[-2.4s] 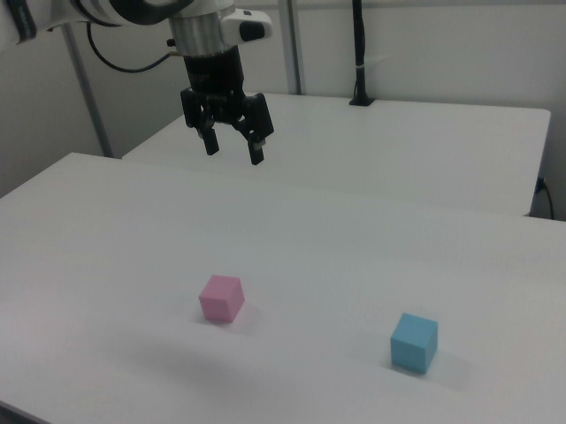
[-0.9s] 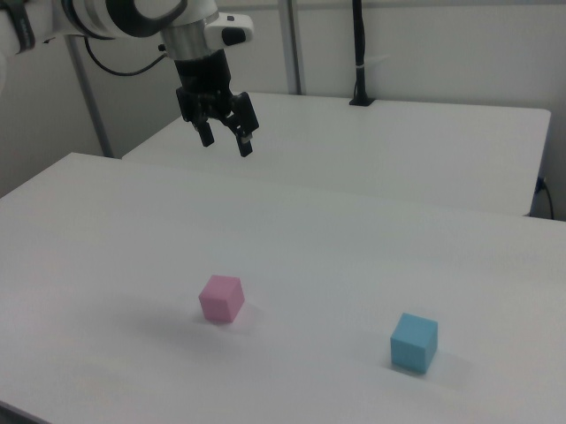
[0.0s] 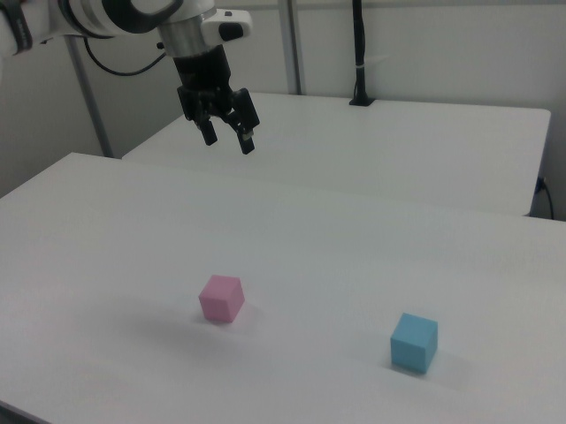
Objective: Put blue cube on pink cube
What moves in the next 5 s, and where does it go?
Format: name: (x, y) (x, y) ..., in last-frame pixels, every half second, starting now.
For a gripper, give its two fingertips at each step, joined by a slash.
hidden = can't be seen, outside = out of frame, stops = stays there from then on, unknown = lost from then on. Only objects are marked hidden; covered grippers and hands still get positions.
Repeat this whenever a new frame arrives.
gripper: (249, 152)/(214, 145) (236, 149)/(202, 142) (213, 156)/(176, 147) (207, 155)/(166, 147) (206, 156)/(166, 148) (212, 157)/(172, 149) (267, 187)/(219, 179) (339, 250)/(290, 239) (393, 297)/(342, 283) (420, 324)/(370, 310) (429, 332)/(381, 318)

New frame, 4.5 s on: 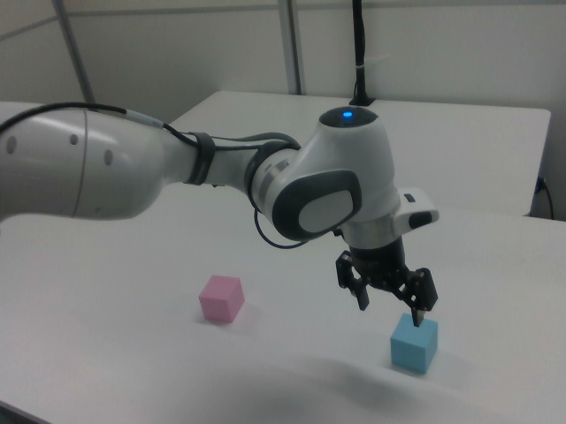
blue cube: (414, 343) (414, 343) (416, 340) (421, 335) (425, 330) (356, 276) (277, 216) (229, 196) (213, 218) (202, 239) (207, 255)
gripper: (419, 322)/(369, 309) (427, 333)/(379, 318) (440, 346)/(392, 331) (441, 353)/(401, 340) (439, 341)/(410, 332) (398, 278)/(370, 270) (288, 196)/(264, 190) (217, 182)/(193, 176) (206, 194)/(182, 188) (209, 247)/(188, 242) (214, 268)/(195, 264)

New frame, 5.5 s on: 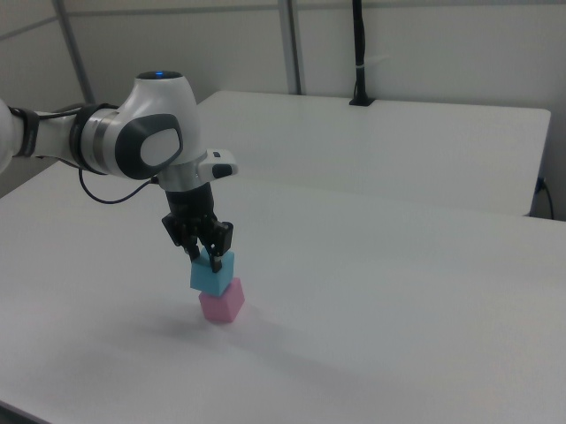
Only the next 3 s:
gripper: (217, 270)/(199, 266) (221, 274)/(198, 268) (227, 272)/(194, 265) (235, 252)/(199, 243) (233, 169)/(197, 155) (226, 150)/(187, 138) (227, 151)/(187, 141)

